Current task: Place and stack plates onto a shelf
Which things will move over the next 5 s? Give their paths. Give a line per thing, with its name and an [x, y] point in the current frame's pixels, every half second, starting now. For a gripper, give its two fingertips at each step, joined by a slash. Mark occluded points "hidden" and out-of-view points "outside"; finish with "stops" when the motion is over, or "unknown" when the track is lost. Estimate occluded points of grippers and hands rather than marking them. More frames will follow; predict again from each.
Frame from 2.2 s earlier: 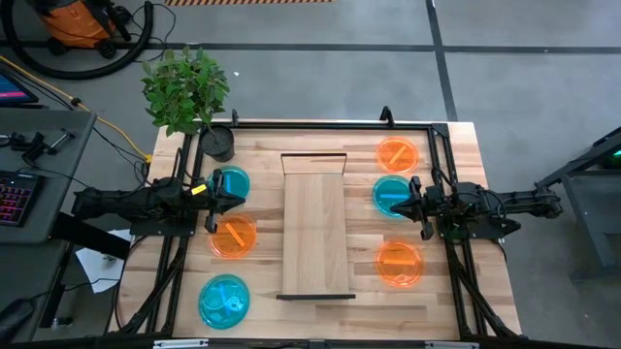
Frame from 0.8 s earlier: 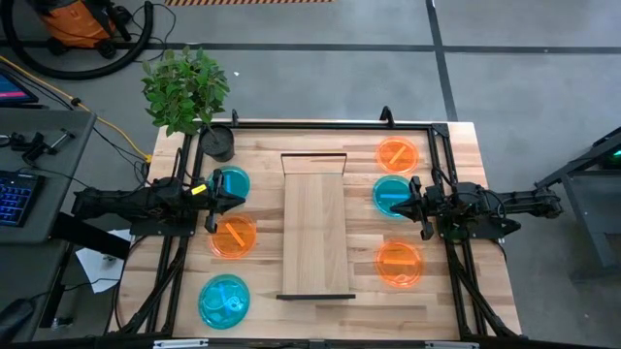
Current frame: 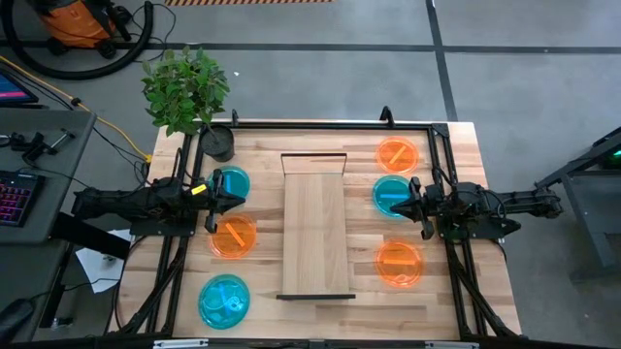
robot's right gripper: [391, 209]/[391, 209] [404, 166]/[404, 166] [394, 155]/[401, 153] [381, 159]/[390, 156] [372, 163]/[381, 159] [378, 162]/[385, 159] [385, 162]/[385, 162] [384, 156]/[384, 156] [395, 162]/[396, 162] [412, 160]/[425, 162] [411, 158]/[419, 161]

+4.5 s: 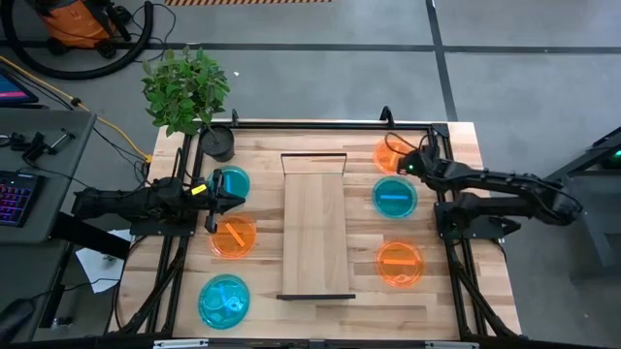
orange plate: [394, 155] [394, 155] [394, 155] [394, 155] [393, 155] [388, 152] [378, 154] [381, 135] [356, 171] [330, 195] [314, 197]
robot's right gripper: [412, 160]/[425, 162] [411, 158]/[419, 161] [412, 157]/[420, 161] [409, 151]/[417, 154] [407, 154]/[415, 157] [405, 155]/[406, 155] [397, 147]/[397, 147] [403, 131]/[403, 131] [373, 152]/[373, 152] [354, 183]/[354, 183] [331, 183]/[331, 183]

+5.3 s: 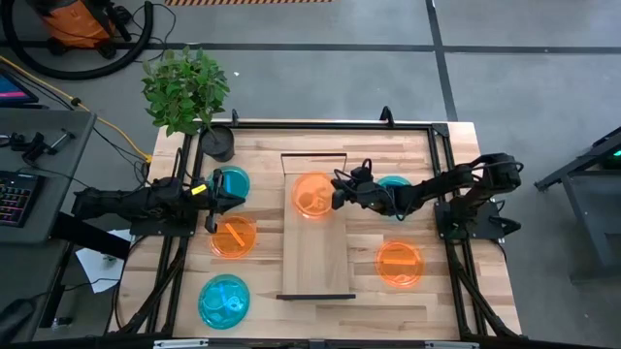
teal plate: [228, 185] [228, 185] [228, 185] [228, 185] [228, 185] [228, 185] [228, 185] [228, 185] [228, 185] [235, 185] [243, 186]
robot's left gripper: [245, 201]/[245, 201] [245, 201]/[245, 201] [245, 201]/[245, 201] [245, 201]/[245, 201] [245, 201]/[245, 201] [243, 190]/[242, 191] [257, 188]/[258, 198] [253, 191]/[259, 198] [247, 186]/[254, 192] [243, 188]/[250, 193] [248, 194]/[248, 194]
robot's right gripper: [332, 182]/[332, 182] [332, 183]/[334, 182] [333, 178]/[340, 173] [364, 188]/[371, 181] [383, 195]/[391, 189] [373, 186]/[379, 178] [372, 176]/[378, 169] stops

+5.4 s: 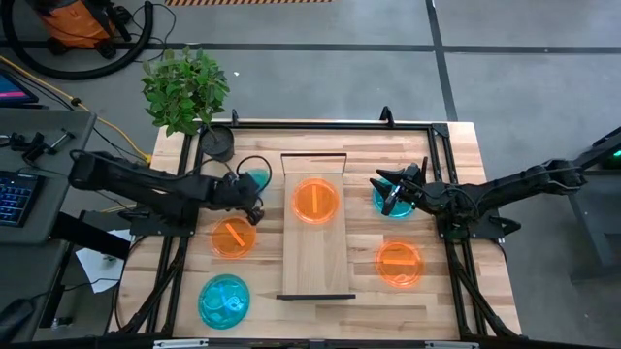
teal plate: [250, 186] [279, 215] [309, 243] [314, 249] stops
robot's left gripper: [259, 197]/[259, 197] [281, 227]/[281, 227] [296, 269]/[296, 269] [298, 268]/[297, 268] [300, 262]/[298, 267] [290, 235]/[288, 243] [267, 203]/[268, 212] stops
robot's right gripper: [371, 179]/[376, 172] [371, 179]/[376, 172] [371, 180]/[376, 173] [371, 180]/[376, 173] [371, 180]/[376, 173] [371, 181]/[376, 174] [373, 178]/[379, 172] [396, 180]/[405, 180] [409, 185]/[419, 185] [404, 187]/[408, 187] [399, 180]/[399, 180]

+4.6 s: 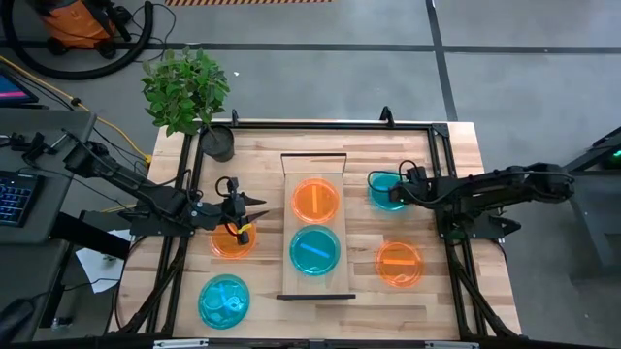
teal plate: [389, 191] [381, 194] [373, 197] [372, 198] [372, 198] [371, 198] [369, 198] [368, 195] [367, 193] [353, 209] [334, 221]
robot's right gripper: [406, 185]/[407, 185] [396, 180]/[396, 180] [395, 177]/[395, 177] [396, 190]/[396, 190] [391, 189]/[397, 189] [386, 196]/[392, 194] [387, 192]/[387, 192] [388, 185]/[388, 185] [388, 179]/[388, 179] [371, 192]/[371, 192] [342, 205]/[342, 205]

